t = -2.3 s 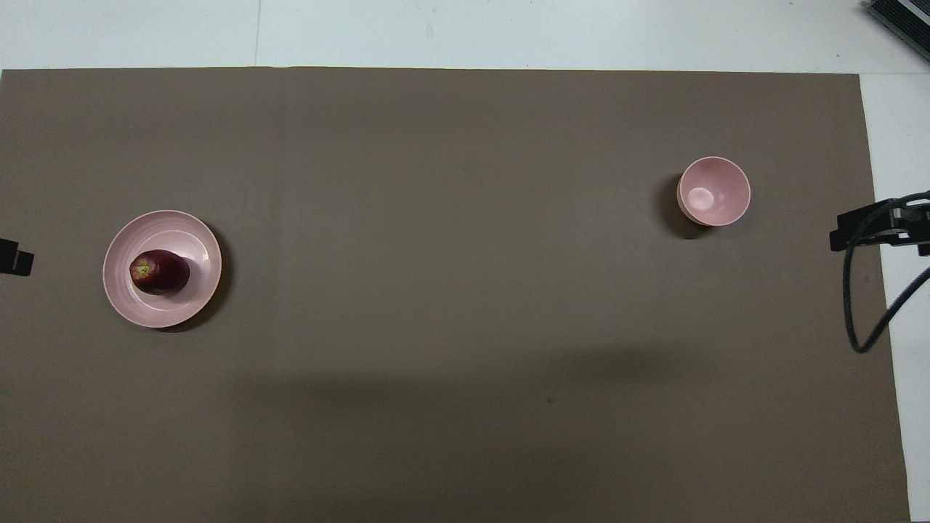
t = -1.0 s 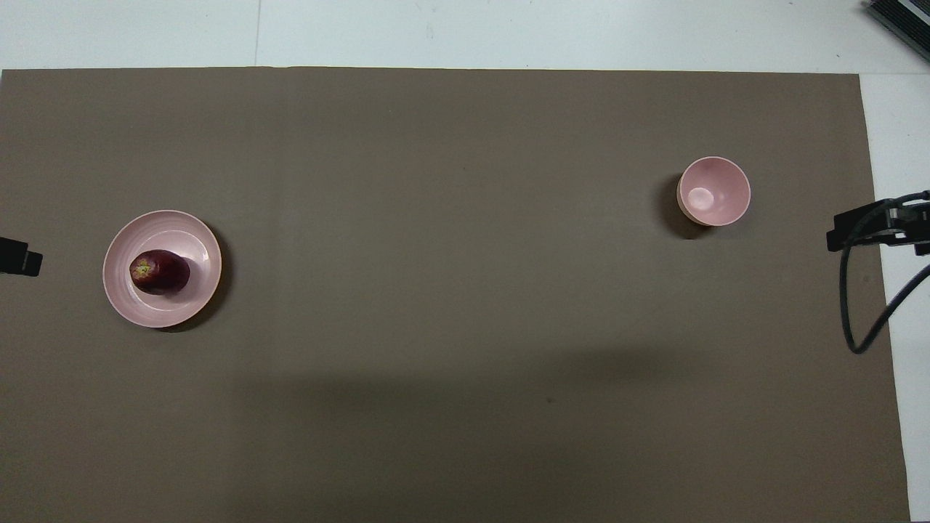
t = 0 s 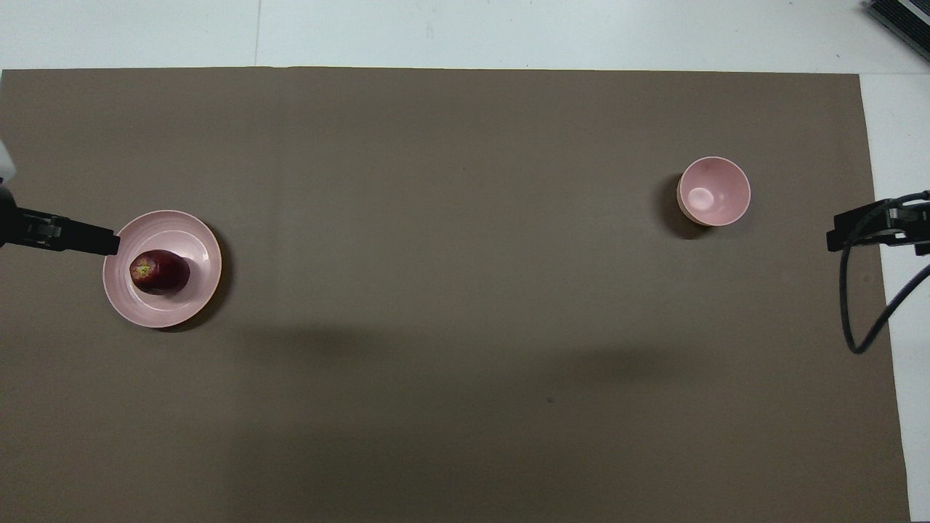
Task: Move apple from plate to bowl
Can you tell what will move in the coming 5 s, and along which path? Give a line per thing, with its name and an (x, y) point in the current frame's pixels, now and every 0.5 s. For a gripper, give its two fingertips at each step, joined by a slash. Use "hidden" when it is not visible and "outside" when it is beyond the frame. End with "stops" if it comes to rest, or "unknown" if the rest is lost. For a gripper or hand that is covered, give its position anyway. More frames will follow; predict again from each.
dark red apple: (160, 272) (160, 272) (160, 272) (160, 272) (159, 271) (153, 266) (191, 255) (263, 244) (320, 231) (370, 225) (400, 231)
robot's left gripper: (112, 244)/(38, 231) (127, 245)/(64, 233) (168, 260)/(113, 249) (176, 266)/(124, 261) (176, 268)/(136, 264) (172, 263)/(131, 259) (204, 248)/(167, 249) (277, 232)/(248, 240) (332, 213)/(308, 227) (381, 208)/(358, 224) (408, 214)/(382, 230)
robot's right gripper: (917, 246)/(834, 242) (917, 246)/(834, 242) (917, 246)/(834, 242) (895, 253)/(815, 249) (852, 283)/(780, 255) (775, 306)/(715, 264) (679, 300)/(635, 244) (582, 282)/(557, 217) (502, 276)/(489, 212) (444, 269)/(441, 208) (424, 265)/(420, 203)

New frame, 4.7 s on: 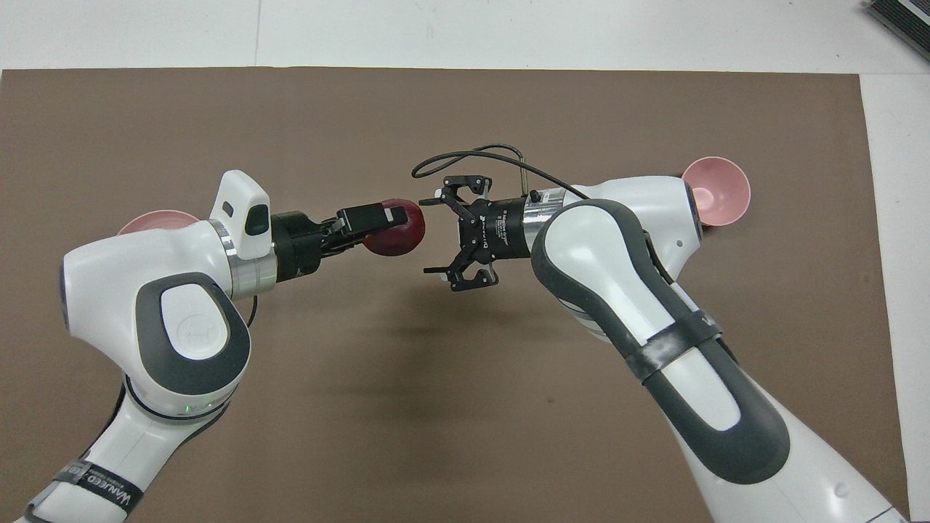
dark red apple: (392, 228) (407, 234) (405, 234) (406, 234) (433, 224) (492, 208) (565, 189) (649, 176) (726, 166) (713, 182) (709, 189)
robot's left gripper: (400, 212)/(375, 227) (417, 218)/(391, 234) (416, 217)/(390, 234) (417, 217)/(389, 236) (417, 225)/(385, 245) (368, 245)/(327, 254) (259, 255)/(206, 251) (127, 234)/(52, 225) (67, 252)/outside (58, 252)/outside (63, 253)/outside
robot's right gripper: (428, 267)/(424, 206) (404, 264)/(402, 201) (394, 260)/(391, 208) (394, 259)/(391, 208) (420, 250)/(414, 200) (492, 230)/(474, 186) (579, 197)/(547, 165) (674, 171)/(632, 161) (744, 168)/(700, 171) (734, 184)/(692, 189) (740, 183)/(688, 189)

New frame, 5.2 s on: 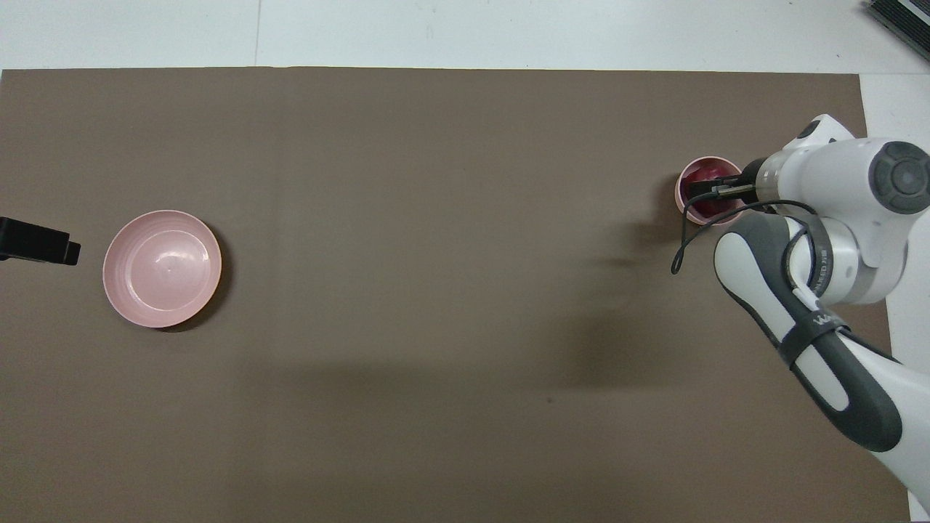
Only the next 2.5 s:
robot's right gripper: (748, 183)/(695, 189) (800, 192)/(738, 198) (866, 244)/(792, 242) (916, 276)/(835, 272) (912, 245)/(832, 241) (910, 244)/(830, 240)

